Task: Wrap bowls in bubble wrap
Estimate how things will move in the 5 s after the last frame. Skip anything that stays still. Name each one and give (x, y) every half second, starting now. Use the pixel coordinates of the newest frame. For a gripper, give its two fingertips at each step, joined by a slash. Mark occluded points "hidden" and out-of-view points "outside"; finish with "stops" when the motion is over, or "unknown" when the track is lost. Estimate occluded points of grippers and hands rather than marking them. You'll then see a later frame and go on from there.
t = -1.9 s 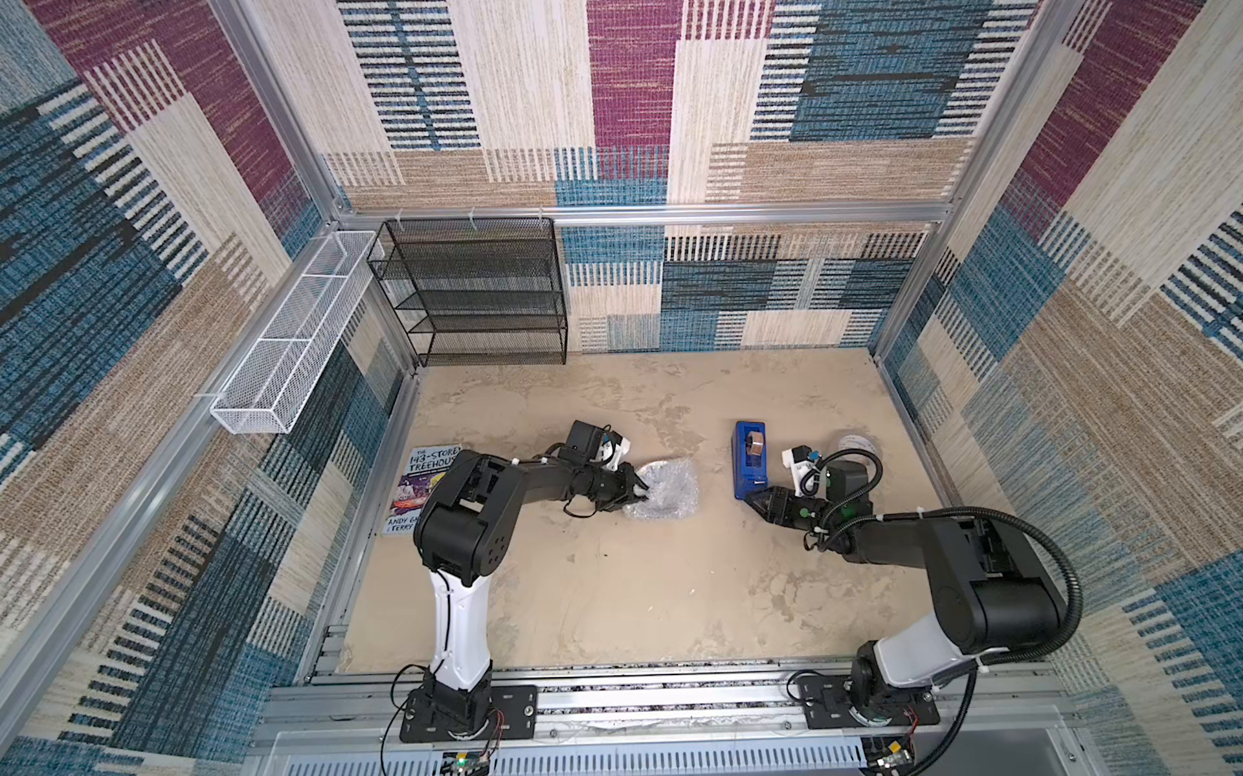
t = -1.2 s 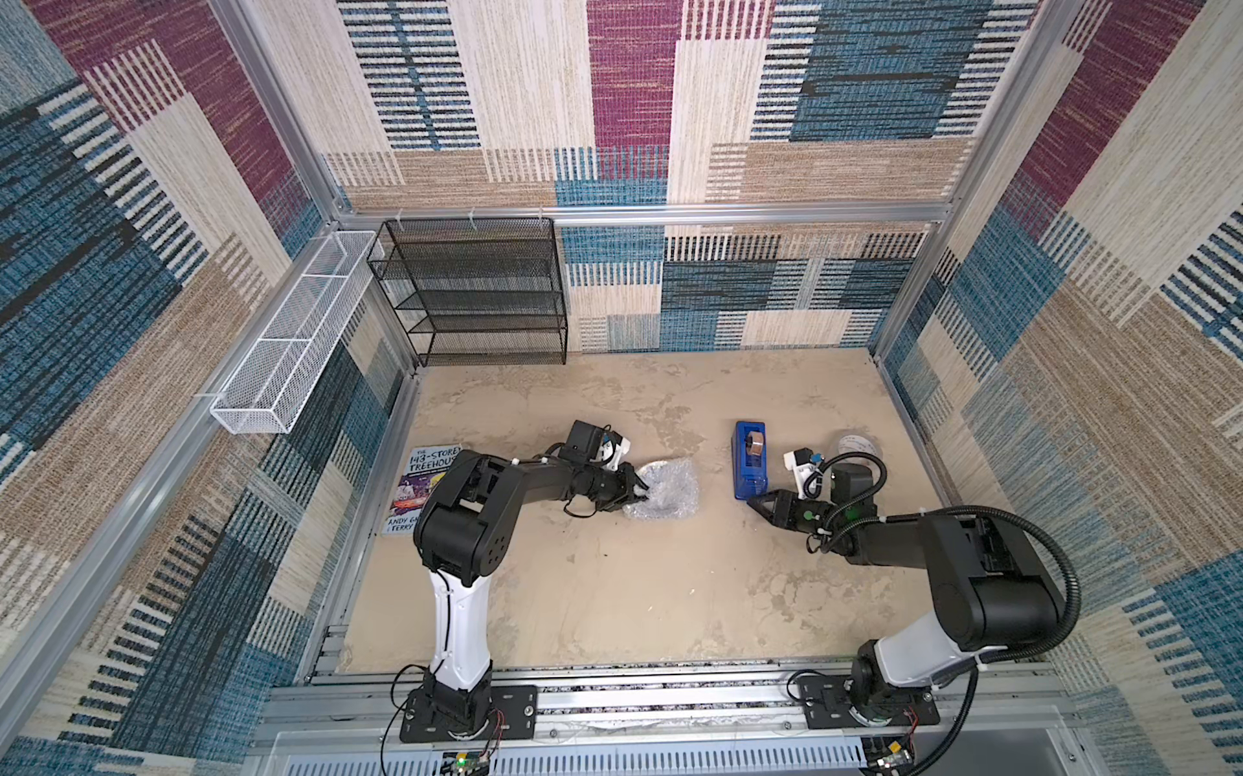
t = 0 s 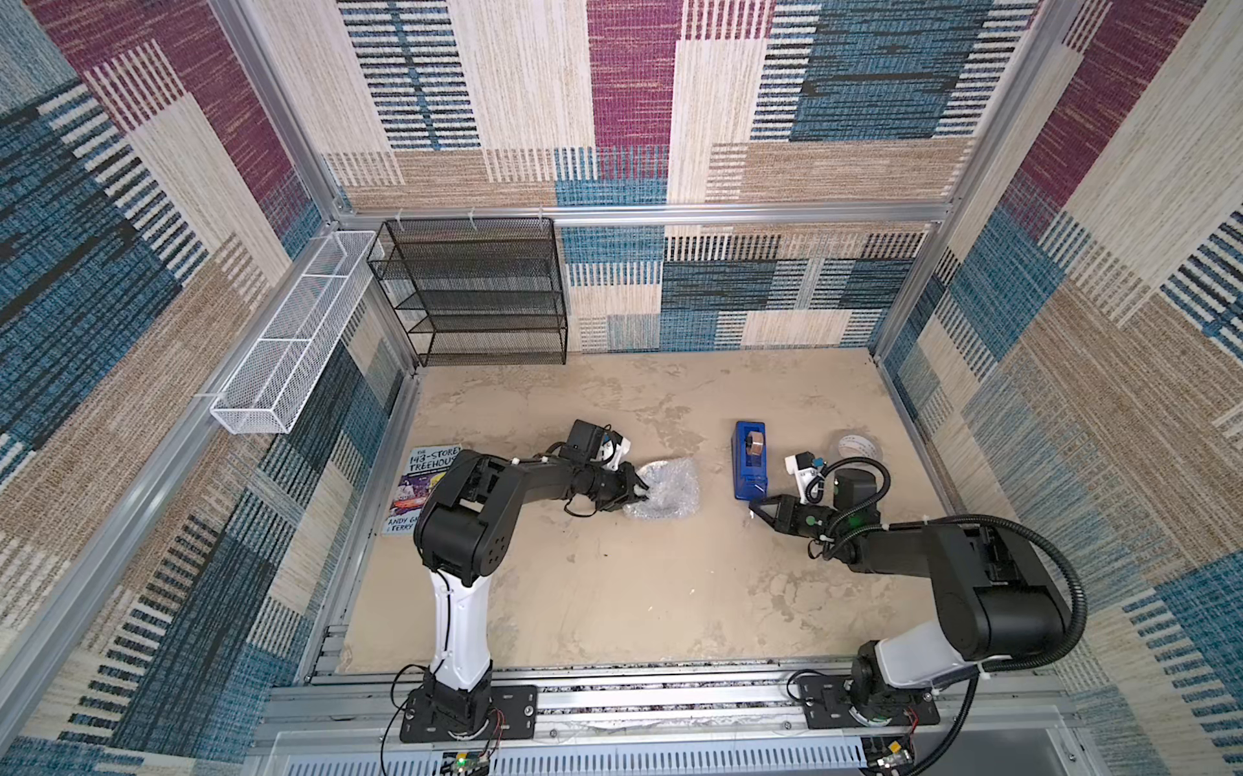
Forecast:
robot's right gripper: (750, 505)/(753, 505) (747, 507)/(748, 507) (745, 508)/(745, 509) (724, 517)/(724, 517) (728, 475)/(728, 475) (679, 433)/(679, 433) (642, 471)/(642, 471) (648, 505)/(648, 505) (647, 494)/(654, 500) (655, 479)/(672, 490) (648, 479)/(651, 481)

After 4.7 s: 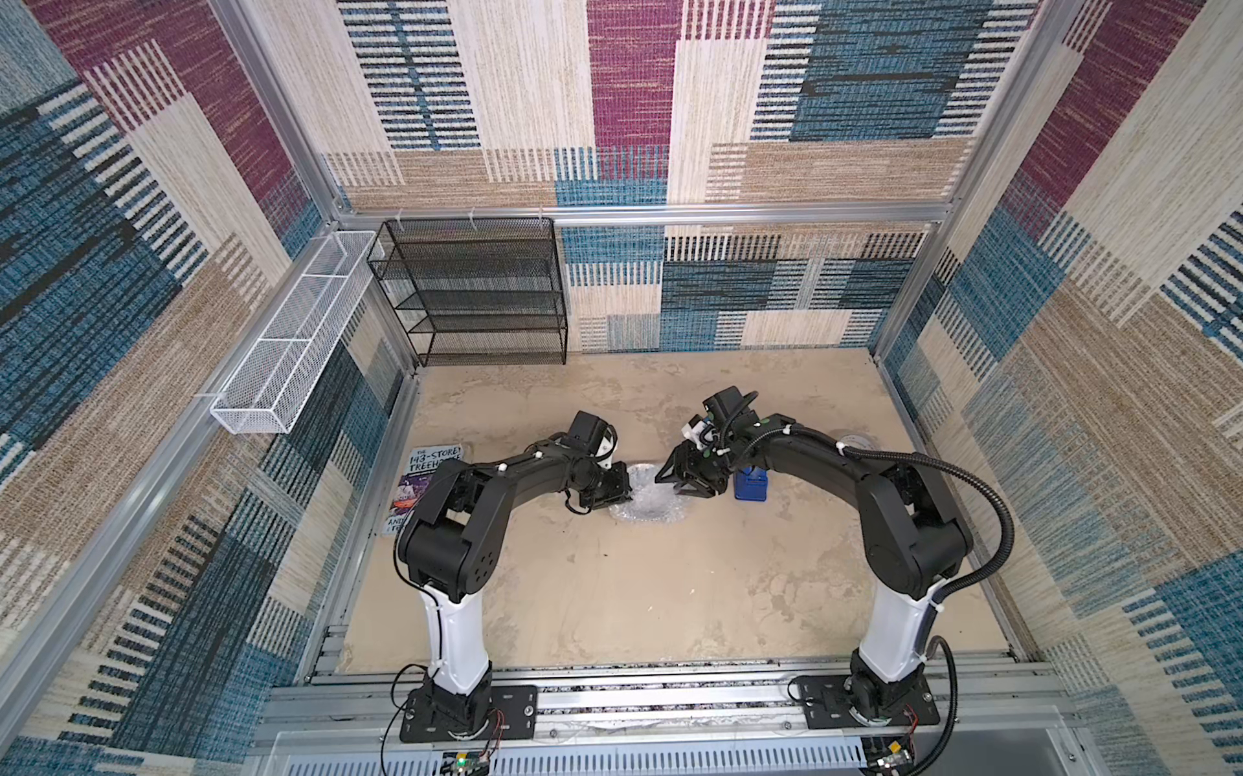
robot's right gripper: (656, 480)/(673, 490) (639, 480)/(640, 480) (647, 510)/(647, 510) (659, 496)/(659, 496) (651, 493)/(657, 497) (663, 479)/(679, 485) (661, 474)/(674, 478) (663, 463)/(674, 466) (675, 470)/(691, 471) (673, 476)/(682, 477) (670, 471)/(670, 471)

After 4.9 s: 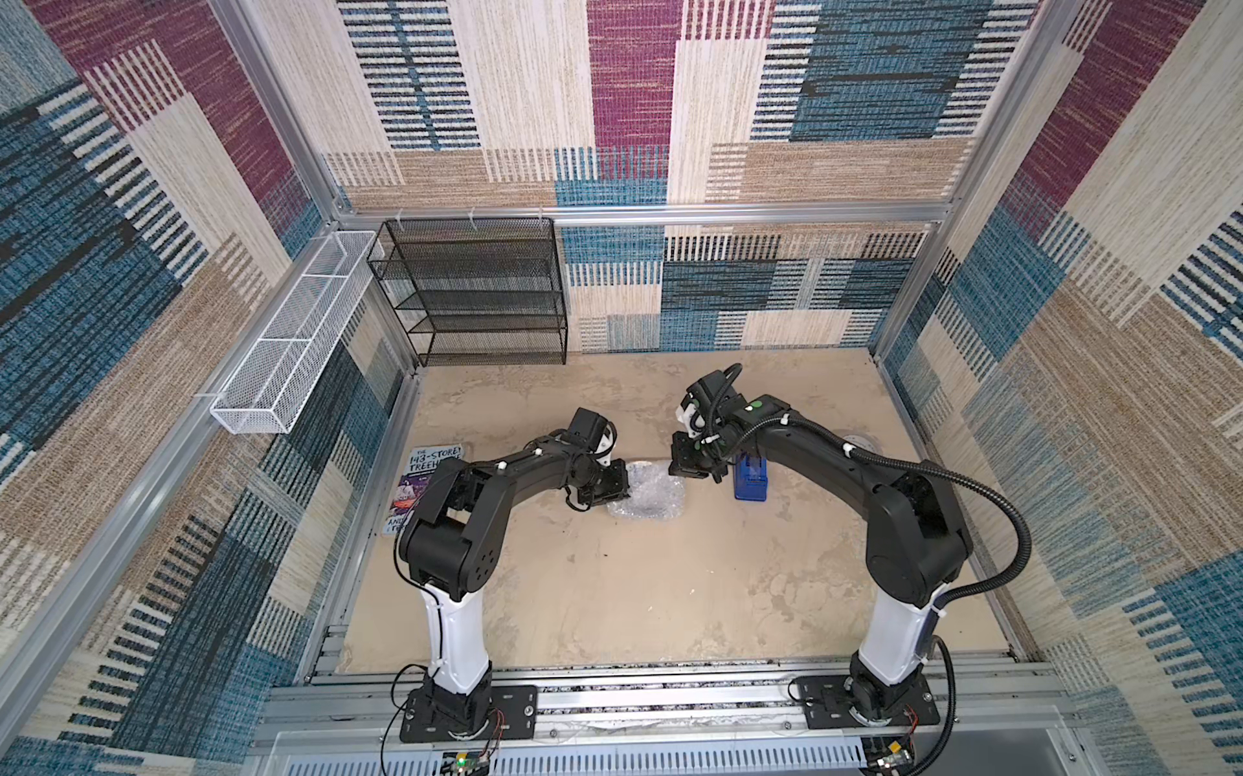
robot's right gripper: (670, 472)/(670, 472) (674, 478)/(687, 480) (678, 478)/(685, 480) (670, 459)/(671, 459) (652, 451)/(652, 451) (660, 500)/(661, 500) (660, 486)/(672, 492) (668, 478)/(684, 484) (654, 455)/(661, 458) (644, 498)/(648, 499) (651, 469)/(656, 471)

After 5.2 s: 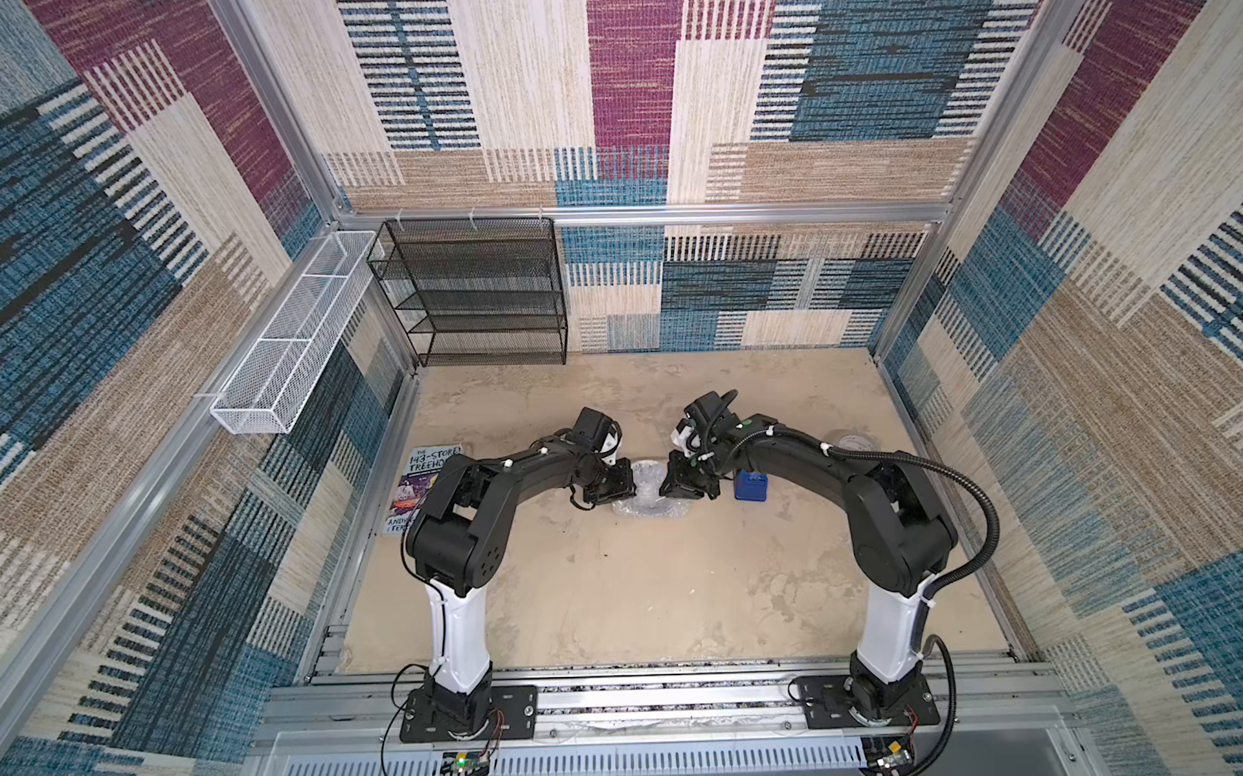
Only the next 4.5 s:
robot's left gripper: (631, 495)/(637, 494) (631, 495)/(637, 493) (631, 494)/(637, 493) (610, 494)/(631, 489) (594, 486)/(628, 478) (581, 462)/(616, 454) (532, 468)/(580, 461) (464, 473)/(515, 468) (457, 468)/(506, 462) (456, 469)/(505, 462)
robot's right gripper: (661, 493)/(665, 494) (657, 467)/(662, 469) (646, 505)/(650, 506) (642, 482)/(647, 483) (638, 470)/(643, 471) (639, 470)/(644, 470) (654, 436)/(663, 436) (715, 438)/(764, 433) (812, 459)/(865, 469) (808, 453)/(857, 458)

